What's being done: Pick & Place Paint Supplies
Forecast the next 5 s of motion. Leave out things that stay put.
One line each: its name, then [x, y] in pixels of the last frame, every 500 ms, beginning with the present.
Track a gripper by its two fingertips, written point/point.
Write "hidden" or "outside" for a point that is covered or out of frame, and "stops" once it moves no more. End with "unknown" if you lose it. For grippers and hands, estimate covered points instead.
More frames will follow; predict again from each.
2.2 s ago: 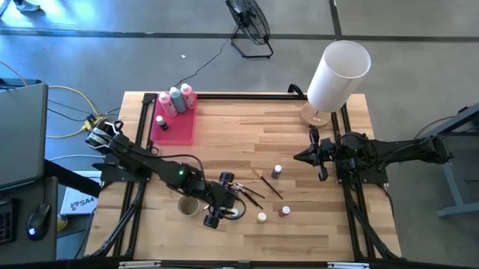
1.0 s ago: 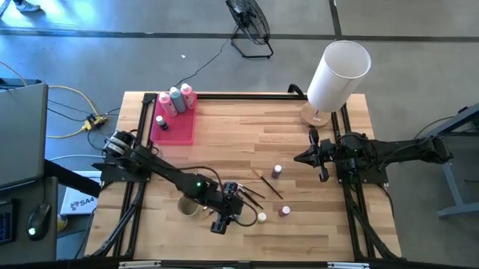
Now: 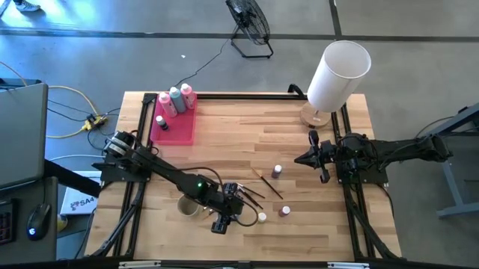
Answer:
small dark blue paint bottle: [234, 213] [234, 213] [234, 213] [234, 213] hidden hidden [198, 147] [187, 134] hidden hidden hidden
robot's left gripper: [239, 209]/[236, 221] [238, 212]/[237, 218] [239, 212]/[237, 218] [238, 213]/[236, 220] [237, 199]/[235, 205] [221, 166]/[220, 173] [191, 131]/[194, 137] [177, 118]/[181, 124] [171, 122]/[175, 127] [170, 118]/[176, 121] [169, 111]/[174, 113]

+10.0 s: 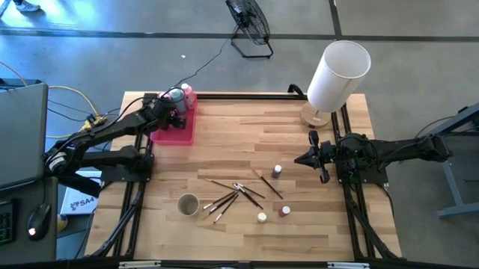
robot's left gripper: [170, 114]/[179, 116] [176, 107]/[185, 110] [192, 123]/[196, 127] [205, 160]/[205, 162] [199, 183]/[198, 185] [199, 180]/[198, 183] [203, 161]/[202, 163] [211, 149]/[211, 149] stops
robot's right gripper: [294, 161]/[294, 161] [295, 161]/[294, 161] [294, 161]/[294, 161] [294, 161]/[294, 161] [294, 161]/[294, 161] [294, 161]/[294, 161] [291, 153]/[291, 153] [287, 167]/[287, 167] [287, 175]/[287, 175] [282, 177]/[282, 177] [277, 175]/[277, 175]

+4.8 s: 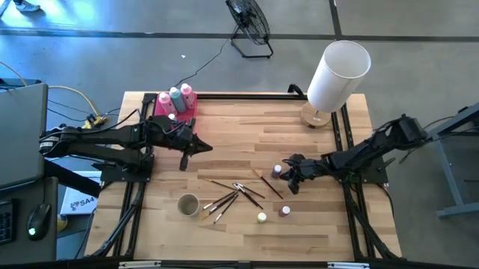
small grey-purple paint bottle: [276, 172] [266, 165] [254, 158] [246, 153] [242, 145] stops
robot's right gripper: [279, 178]/[279, 177] [270, 170]/[270, 170] [258, 163]/[258, 163] [248, 160]/[248, 160] [243, 150]/[243, 150] [244, 155]/[244, 155] [259, 150]/[259, 150] [273, 151]/[273, 151] [283, 157]/[283, 157] [288, 155]/[288, 155] [288, 147]/[288, 147]

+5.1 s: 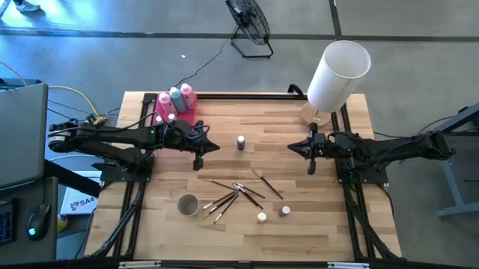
robot's left gripper: [220, 148]/[220, 148] [218, 150]/[218, 150] [206, 152]/[206, 152] [203, 152]/[202, 152] stops
robot's right gripper: [288, 146]/[288, 146] [271, 146]/[271, 146] [258, 160]/[258, 160] [250, 165]/[250, 165] [252, 169]/[253, 168] [250, 171]/[254, 166] [250, 170]/[253, 166] [253, 167]/[255, 164] [254, 168]/[256, 166] stops

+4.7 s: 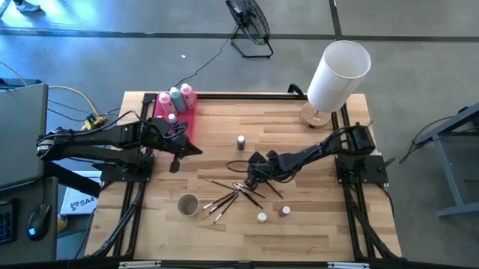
black-handled paintbrush: [267, 182] [267, 182] [268, 173] [269, 165] [269, 158] [267, 154] [266, 151] hidden hidden hidden hidden
robot's left gripper: [202, 153]/[202, 153] [201, 153]/[201, 153] [201, 153]/[201, 153] [201, 153]/[201, 153] [201, 154]/[201, 154] [209, 145]/[209, 146] [212, 139]/[213, 149] [225, 141]/[223, 151] [235, 147]/[232, 158] [237, 155]/[232, 165] [237, 152]/[234, 162]
robot's right gripper: [252, 172]/[255, 169] [254, 170]/[254, 170] [253, 168]/[253, 168] [247, 155]/[247, 155] [255, 146]/[255, 146] [254, 142]/[254, 142] [252, 140]/[252, 140] [245, 140]/[245, 140] [241, 142]/[241, 141] [241, 145]/[241, 145] [239, 150]/[239, 150]

